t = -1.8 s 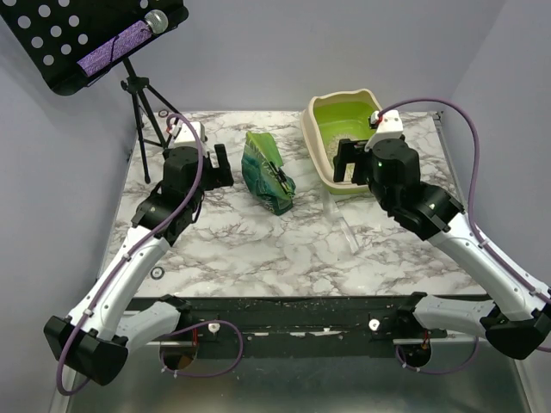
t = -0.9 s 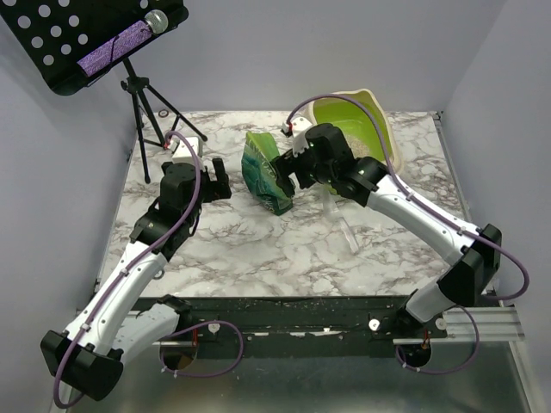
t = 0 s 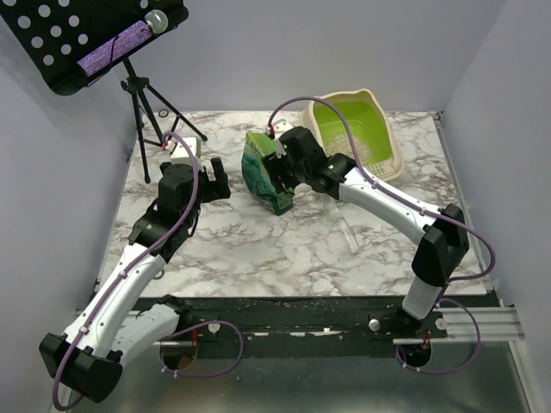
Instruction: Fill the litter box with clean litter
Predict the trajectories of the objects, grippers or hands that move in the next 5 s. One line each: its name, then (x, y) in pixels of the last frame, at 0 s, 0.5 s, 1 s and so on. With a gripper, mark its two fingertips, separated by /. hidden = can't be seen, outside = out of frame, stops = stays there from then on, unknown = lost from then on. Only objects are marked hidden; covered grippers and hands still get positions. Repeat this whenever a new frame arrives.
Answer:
black bag clip: (280, 176) (280, 176) (323, 179) (354, 199) (376, 232) (385, 242) stops
robot's left gripper: (194, 176)/(225, 174) (194, 176)/(225, 174) (194, 176)/(225, 174) (194, 176)/(225, 174) (193, 176)/(224, 174) (195, 176)/(225, 174) (209, 155)/(240, 157) (218, 103)/(242, 104) (238, 118)/(255, 115) (245, 148)/(262, 147) (255, 151)/(264, 153)
robot's right gripper: (272, 182)/(291, 170) (282, 173)/(282, 173) (318, 163)/(318, 163) (383, 205)/(383, 205) (385, 237)/(385, 237) (380, 223)/(394, 230) (344, 173)/(363, 174) (318, 196)/(336, 194) (322, 204)/(340, 201) (322, 210)/(339, 207) (323, 210)/(341, 207)

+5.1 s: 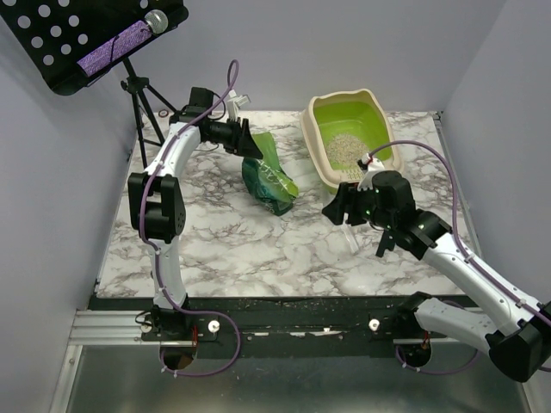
green litter bag: (269, 176) (270, 187) (268, 195) (285, 210) (285, 210) (285, 209) (284, 213) (285, 225) (286, 231) stops
robot's left gripper: (257, 152)/(262, 154) (259, 174)/(259, 174) (256, 187)/(256, 187) (270, 201)/(270, 201) (272, 202)/(272, 202) (263, 181)/(274, 188) (247, 175)/(262, 191) (251, 182)/(265, 201) (271, 201)/(276, 216) (276, 215)/(276, 215) (274, 219)/(274, 219)
robot's right gripper: (323, 210)/(341, 207) (314, 197)/(331, 192) (282, 193)/(293, 177) (277, 181)/(284, 161) (278, 198)/(279, 180) (283, 189)/(283, 189) (271, 187)/(271, 187) (272, 208)/(272, 208) (277, 216)/(277, 216) (287, 223)/(287, 207) (296, 233)/(299, 212)

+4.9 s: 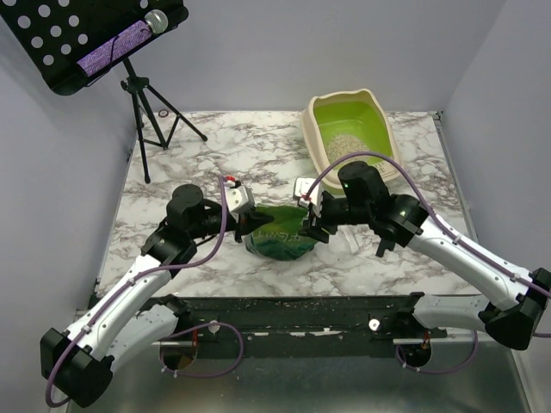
robot's left gripper: (275, 217)/(275, 217) (272, 221)/(272, 221) (269, 203)/(275, 220) (284, 216)/(286, 235) (284, 217)/(284, 217) (272, 216)/(272, 216) (259, 227)/(259, 227) (261, 227)/(261, 227) stops
robot's right gripper: (297, 233)/(300, 211) (287, 232)/(289, 216) (288, 230)/(288, 230) (288, 230)/(288, 230) (290, 230)/(290, 230) (303, 218)/(311, 202) (301, 208)/(301, 208) (298, 228)/(300, 217) (293, 231)/(295, 219) (292, 227)/(295, 216) (293, 224)/(296, 213)

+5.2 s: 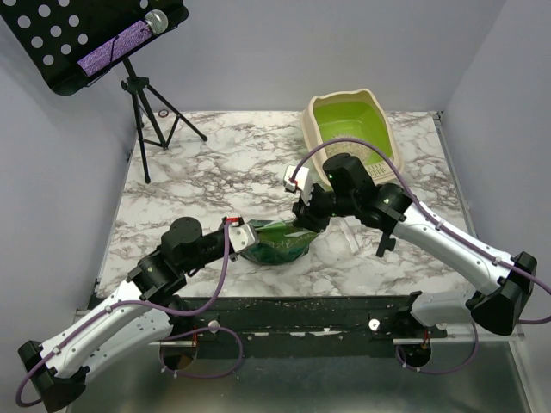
green litter bag: (278, 241) (278, 240) (275, 234) (261, 219) (271, 221) stops
robot's left gripper: (265, 229)/(265, 229) (267, 228)/(267, 228) (262, 210)/(262, 210) (249, 188)/(249, 188) (248, 204)/(248, 204) (252, 199)/(252, 199) (254, 200)/(254, 200) (255, 200)/(255, 200) (259, 199)/(259, 199) (261, 186)/(266, 198) (250, 163)/(260, 177)
robot's right gripper: (294, 223)/(297, 212) (288, 232)/(290, 222) (283, 209)/(283, 209) (273, 191)/(273, 191) (271, 198)/(280, 191) (302, 180)/(302, 180) (284, 205)/(284, 205) (273, 216)/(279, 205) (274, 219)/(285, 198) (308, 197)/(333, 179) (340, 225)/(368, 222)

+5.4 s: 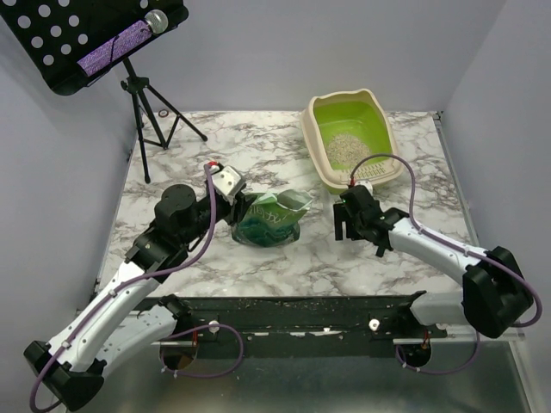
clear plastic scoop: (337, 219) (338, 217) (335, 212) (331, 197) (312, 188) (300, 185) (299, 189) (301, 191) (297, 197) stops
robot's left gripper: (247, 184)/(257, 193) (245, 182)/(256, 191) (240, 179)/(251, 188) (233, 159)/(246, 167) (243, 149)/(250, 152) (258, 174)/(264, 176) (254, 178)/(261, 182) (254, 180)/(261, 183) (256, 180)/(264, 184) (258, 183)/(265, 187) (248, 178)/(256, 182)
robot's right gripper: (340, 231)/(365, 229) (340, 234)/(354, 233) (342, 232)/(347, 232) (338, 219)/(344, 218) (333, 197)/(338, 192) (324, 189)/(329, 184) (327, 193)/(332, 188) (337, 190)/(342, 187) (328, 194)/(332, 192) stops

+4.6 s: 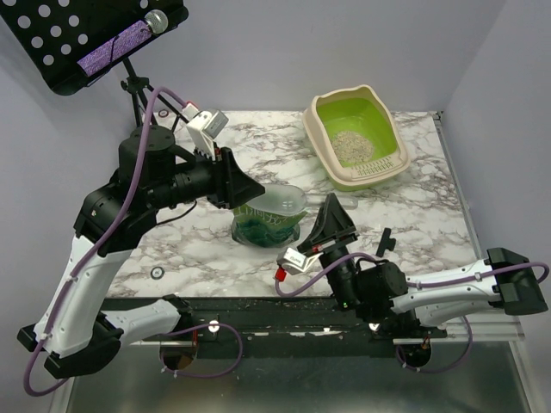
clear plastic scoop: (295, 200) (297, 199) (296, 199) (290, 195) (286, 188) (283, 187) (280, 185) (285, 186) (290, 187) stops
robot's left gripper: (256, 183)/(264, 187) (248, 179)/(256, 183) (254, 187)/(262, 191) (259, 192)/(259, 192) (254, 181)/(254, 181) (248, 187)/(248, 187) (250, 180)/(250, 180) (254, 184)/(254, 184) (260, 179)/(260, 179) stops
robot's right gripper: (324, 196)/(328, 194) (327, 195)/(331, 193) (326, 196)/(330, 193) (321, 193)/(325, 191) (315, 219)/(335, 190) (308, 186)/(332, 162) (328, 148)/(341, 141) (333, 175)/(327, 170) (329, 185)/(322, 178) (325, 186)/(321, 180) (319, 187)/(317, 183)

